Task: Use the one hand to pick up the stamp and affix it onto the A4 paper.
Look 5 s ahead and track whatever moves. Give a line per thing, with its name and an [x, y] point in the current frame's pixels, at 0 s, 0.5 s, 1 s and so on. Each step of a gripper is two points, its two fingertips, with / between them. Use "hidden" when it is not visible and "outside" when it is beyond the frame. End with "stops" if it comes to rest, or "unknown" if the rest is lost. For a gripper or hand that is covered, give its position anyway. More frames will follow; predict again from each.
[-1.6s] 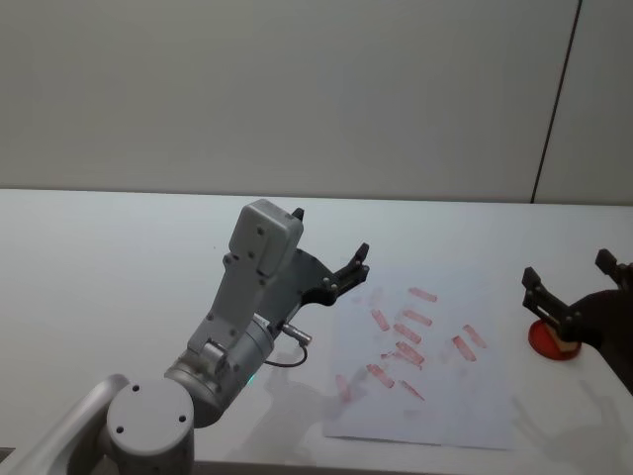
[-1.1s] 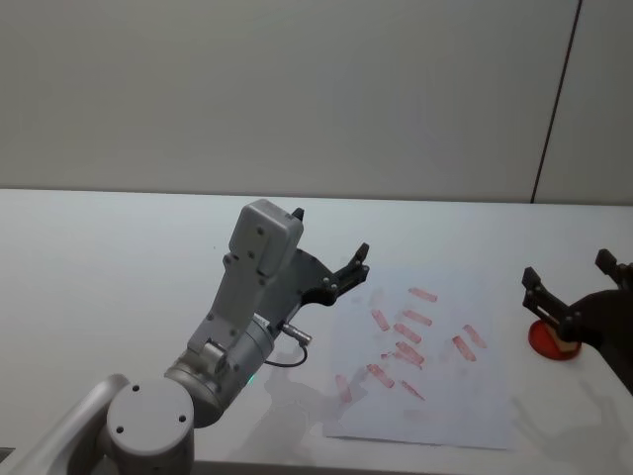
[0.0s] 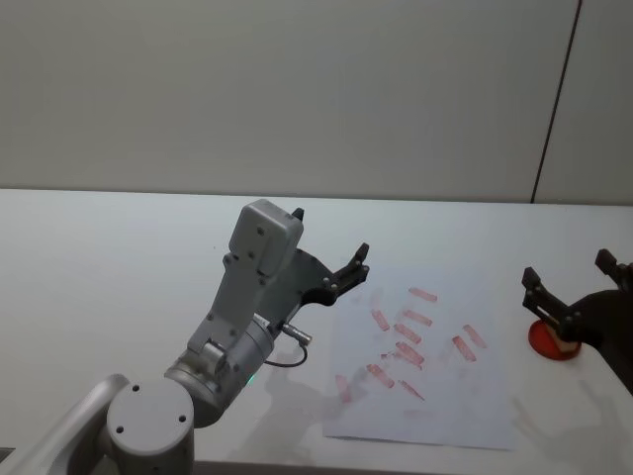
robot's right gripper: [526, 275]/[596, 257] [532, 290]/[599, 273] [546, 315]/[611, 303] [552, 314]/[617, 307] [561, 315]/[624, 312] [558, 310]/[620, 309] [548, 313]/[608, 313] [536, 316]/[594, 316] [530, 320]/[588, 320] [530, 321]/[580, 321] [541, 321]/[566, 321]

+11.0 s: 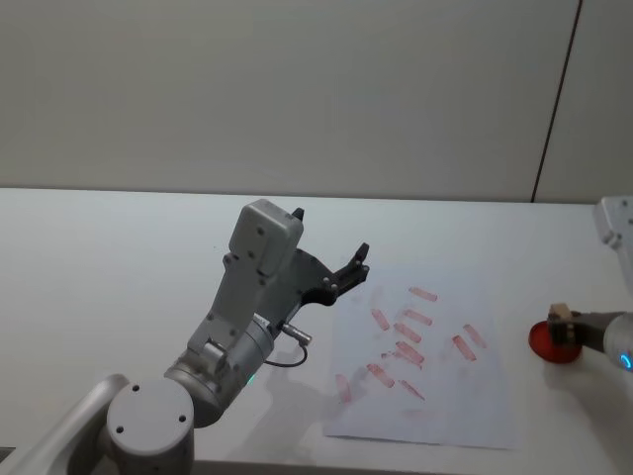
wooden stamp: [562, 325] [550, 302] [533, 289] [508, 290] [486, 293] [476, 298] [471, 300] [472, 303] [472, 305] [473, 308] [474, 313]
robot's right gripper: [551, 318]/[564, 316] [545, 288]/[558, 286] [523, 282]/[536, 279] [497, 282]/[509, 279] [475, 288]/[486, 285] [464, 294]/[476, 291] [459, 295]/[470, 293] [461, 299]/[472, 296] [462, 302]/[474, 299] [463, 307]/[475, 305] [465, 314]/[476, 312]

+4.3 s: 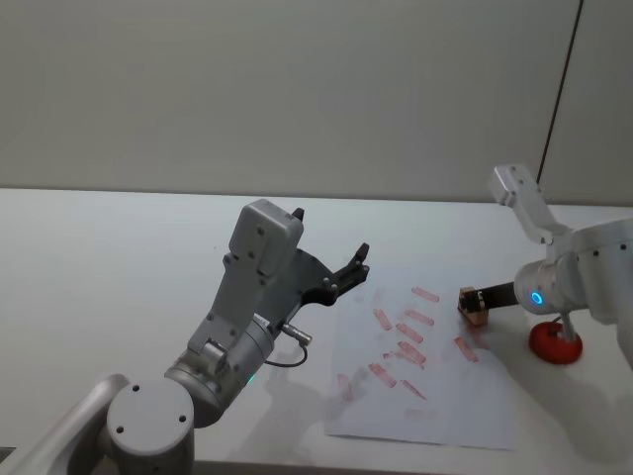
wooden stamp: [473, 307] [473, 311] [475, 317] [474, 310] [473, 304] [465, 256] [485, 253] [535, 275] [554, 292] [565, 309] [566, 317]
robot's right gripper: [463, 304]/[475, 302] [464, 311]/[475, 309] [466, 320]/[477, 317] [467, 324]/[478, 322] [463, 306]/[474, 303] [455, 261]/[467, 258] [473, 255]/[485, 253] [524, 278]/[537, 276] [548, 296]/[561, 294] [555, 311]/[567, 310] [555, 321]/[568, 319]

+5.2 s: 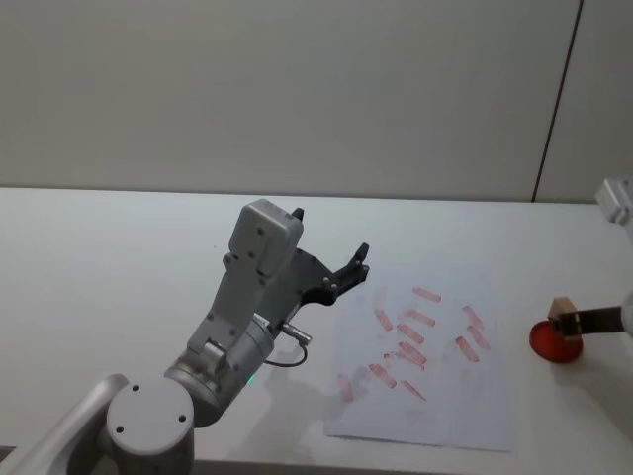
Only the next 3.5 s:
wooden stamp: [565, 319] [562, 323] [559, 328] [559, 334] stops
robot's right gripper: [553, 322]/[566, 320] [550, 326]/[563, 323] [548, 332]/[560, 329] [544, 334]/[562, 331] [531, 337]/[573, 329] [522, 329]/[576, 318] [501, 302]/[552, 287] [476, 293]/[523, 271]

